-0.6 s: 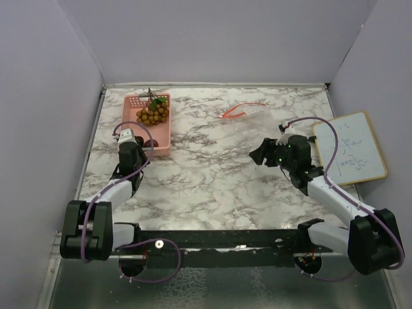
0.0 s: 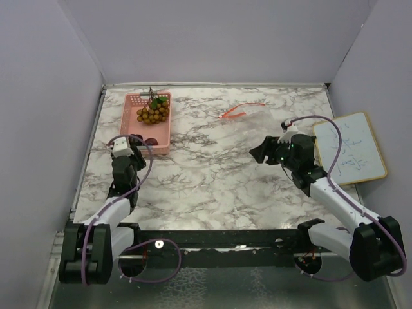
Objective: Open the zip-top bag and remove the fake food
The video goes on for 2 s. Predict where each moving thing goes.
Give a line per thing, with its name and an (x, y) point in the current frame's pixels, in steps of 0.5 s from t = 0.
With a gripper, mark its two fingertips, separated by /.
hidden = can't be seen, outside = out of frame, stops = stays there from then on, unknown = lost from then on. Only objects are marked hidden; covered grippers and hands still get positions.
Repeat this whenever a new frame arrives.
robot's left gripper: (129, 153)/(139, 150) (126, 152)/(144, 150) (126, 148)/(148, 147) stops

